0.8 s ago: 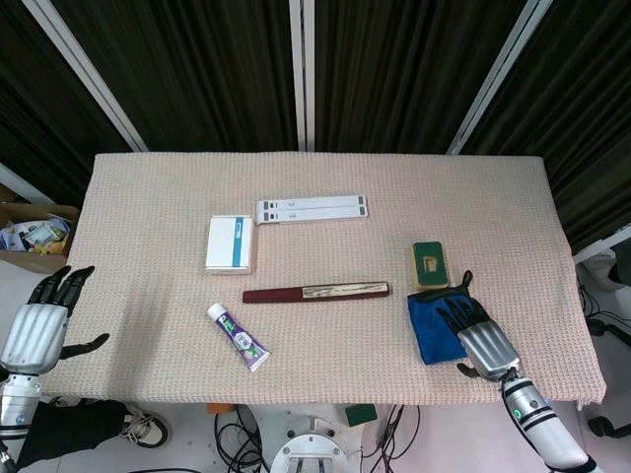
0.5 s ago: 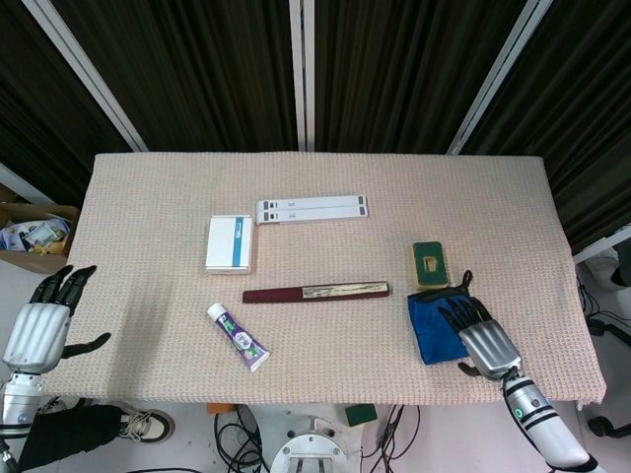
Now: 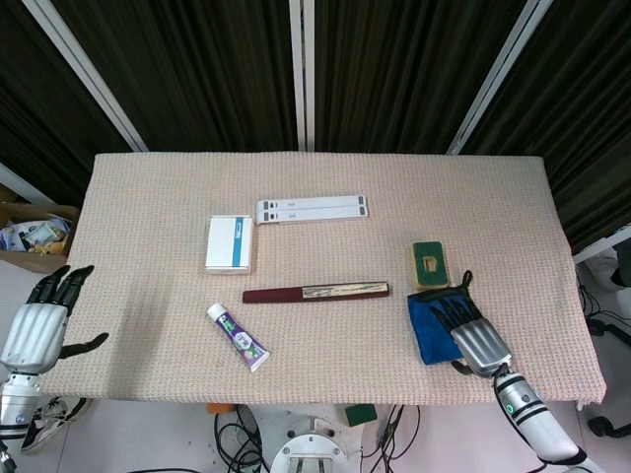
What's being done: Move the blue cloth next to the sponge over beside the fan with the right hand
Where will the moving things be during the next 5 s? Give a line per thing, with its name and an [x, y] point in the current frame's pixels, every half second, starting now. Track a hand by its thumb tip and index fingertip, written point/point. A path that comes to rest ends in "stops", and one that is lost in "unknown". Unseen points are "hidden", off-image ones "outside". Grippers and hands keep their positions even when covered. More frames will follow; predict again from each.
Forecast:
blue cloth: [444, 324] [442, 322] [442, 316] [443, 309] [422, 279] [386, 235] [341, 203] [322, 221] [324, 252] [331, 255] [333, 255]
green and yellow sponge: [429, 265] [429, 265] [429, 265] [429, 265] [424, 266] [417, 268] stops
right robot hand: [453, 362]/[431, 307] [450, 352]/[425, 301] [450, 339]/[425, 298] [451, 325]/[438, 295] [433, 294]/[424, 266] [399, 252]/[385, 220] [353, 223]/[333, 188] [322, 230]/[303, 209] [326, 261]/[302, 238] [335, 269]/[296, 228] [360, 262]/[321, 211]

